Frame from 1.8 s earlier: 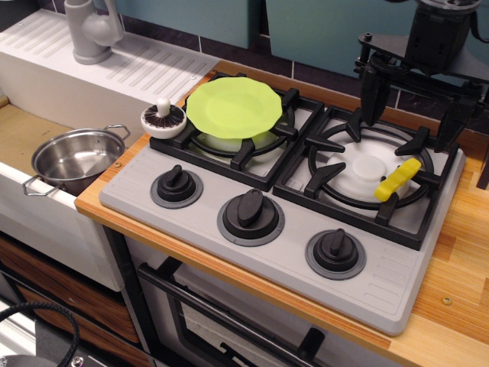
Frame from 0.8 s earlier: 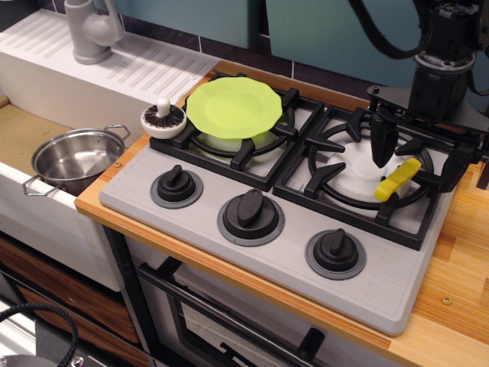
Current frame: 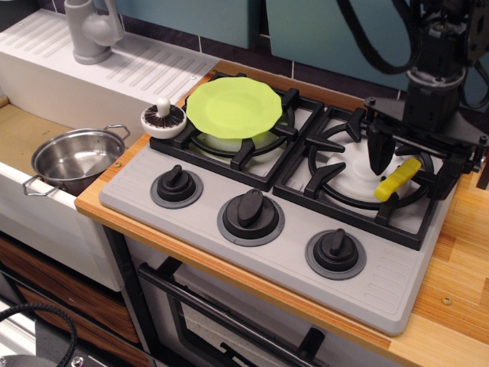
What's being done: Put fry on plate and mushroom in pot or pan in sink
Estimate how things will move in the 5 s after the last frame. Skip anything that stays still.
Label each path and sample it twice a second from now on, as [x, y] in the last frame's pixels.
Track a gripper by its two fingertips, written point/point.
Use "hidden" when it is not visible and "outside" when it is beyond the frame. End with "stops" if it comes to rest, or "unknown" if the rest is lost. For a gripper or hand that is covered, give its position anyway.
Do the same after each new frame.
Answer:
yellow toy fry: [397, 180] [397, 181] [396, 166] [384, 130] [333, 108] [288, 97] [262, 88] [240, 81] [254, 94] [264, 101] [264, 101]
black robot gripper: [377, 174]/[437, 200] [384, 177]/[421, 192] [386, 162]/[410, 171] [372, 127]/[396, 136] [322, 106]/[343, 113] [279, 94]/[296, 101] [254, 83]/[268, 91] [231, 76]/[244, 84] [254, 80]/[285, 96] [273, 68]/[318, 89] [289, 41]/[339, 64]

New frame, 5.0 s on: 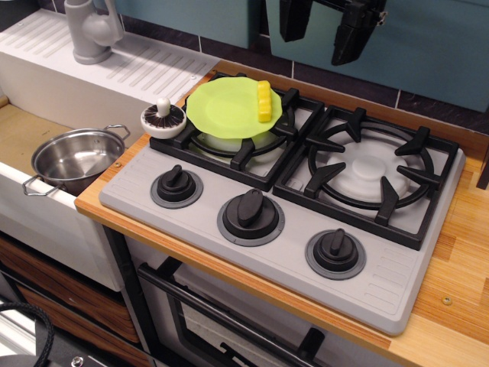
black robot gripper: [289, 41]/[339, 64] [282, 39]/[332, 62] [229, 44]/[278, 58] [186, 54]/[231, 65] [168, 62]/[210, 74] [155, 61]/[199, 77] [145, 71]/[191, 88] [146, 87]/[192, 104] [142, 96]/[188, 114] [136, 107]/[180, 124] [133, 116]/[177, 132]

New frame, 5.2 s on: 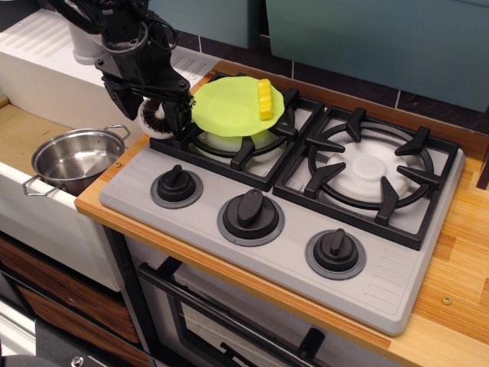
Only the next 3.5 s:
white toy mushroom: [159, 117] [153, 118] [147, 119] [108, 91] [79, 83] [74, 119] [65, 147] [66, 151]
black robot gripper: [132, 119]/[176, 135] [130, 127]/[171, 140] [127, 130]/[167, 141] [90, 103]/[128, 113] [63, 94]/[98, 104] [58, 125]/[92, 137] [46, 148]/[80, 159] [52, 157]/[86, 167]

